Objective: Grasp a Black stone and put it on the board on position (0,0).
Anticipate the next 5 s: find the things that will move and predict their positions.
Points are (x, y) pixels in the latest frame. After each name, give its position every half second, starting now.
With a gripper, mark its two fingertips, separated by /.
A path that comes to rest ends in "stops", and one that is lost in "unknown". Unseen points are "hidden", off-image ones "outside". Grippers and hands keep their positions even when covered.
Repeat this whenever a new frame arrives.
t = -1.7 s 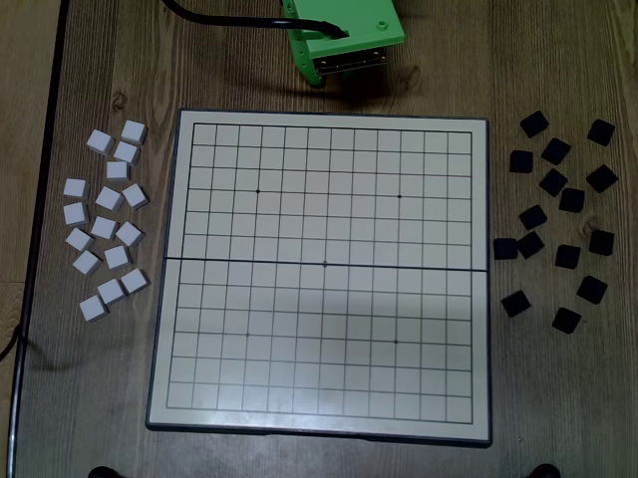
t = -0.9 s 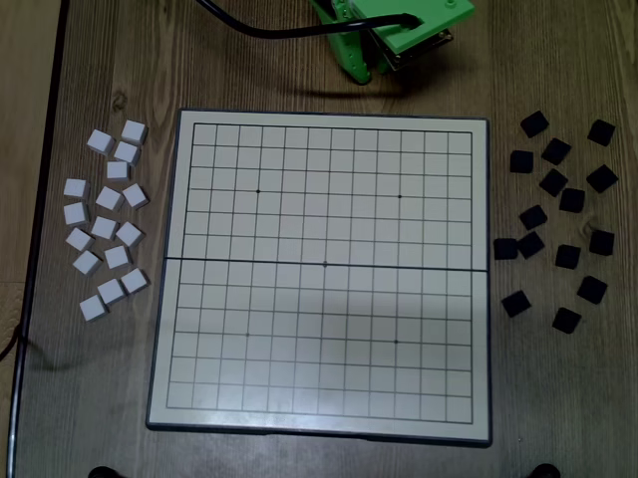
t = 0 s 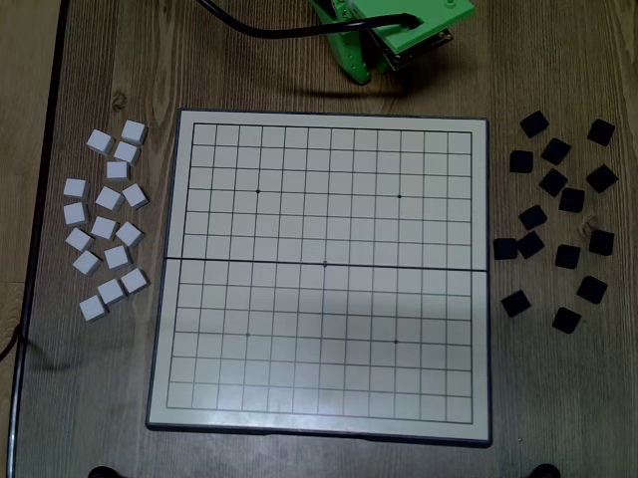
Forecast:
gripper: (375, 65)/(371, 67) (375, 65)/(375, 65) outside outside outside outside outside (540, 29)/(540, 29) (572, 73)/(572, 73) (546, 73)/(546, 73) (553, 63)/(553, 63)

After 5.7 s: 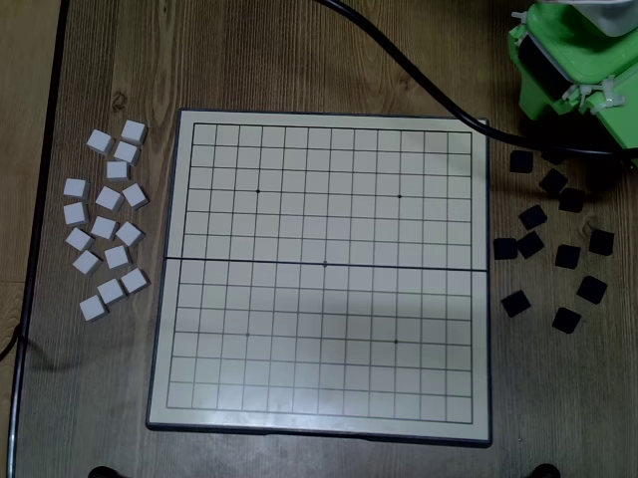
gripper: (538, 85)/(530, 90) (535, 89)/(525, 96) (532, 92)/(521, 98) (537, 98)/(526, 103) (535, 99)/(524, 105) (529, 102)/(518, 107) (522, 105)/(510, 111) (520, 107)/(518, 108) (536, 93)/(534, 94) (520, 100)/(517, 101) (422, 115)/(419, 115)

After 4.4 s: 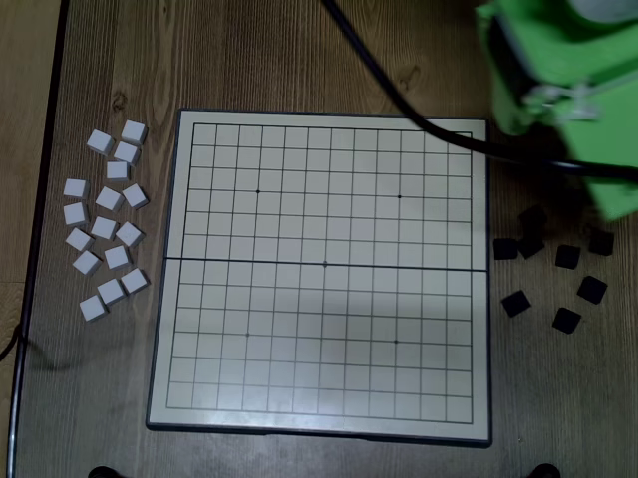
gripper: (536, 99)/(533, 100) (443, 104)/(440, 104) (378, 151)/(375, 151) (367, 179)/(364, 178) (352, 210)/(349, 210) (346, 218)/(344, 218) (339, 228)/(337, 227) (338, 236)/(336, 236) stops

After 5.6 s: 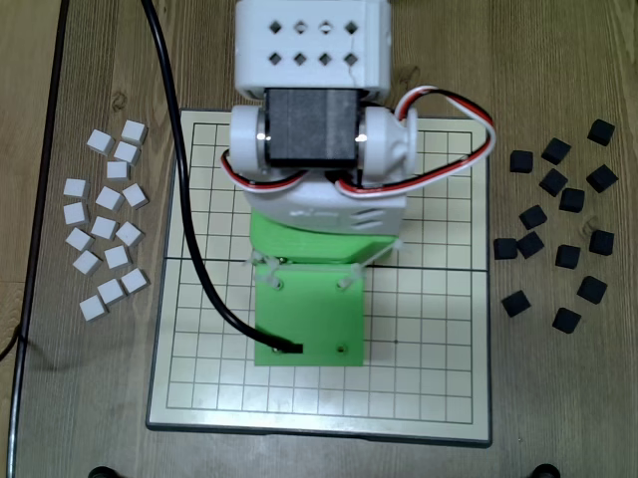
gripper: (339, 234)/(337, 234) (339, 238)/(331, 237) (339, 234)/(323, 233) (340, 226)/(322, 225) (340, 200)/(338, 200) (333, 122)/(333, 122) (338, 61)/(338, 61) (345, 75)/(345, 75) stops

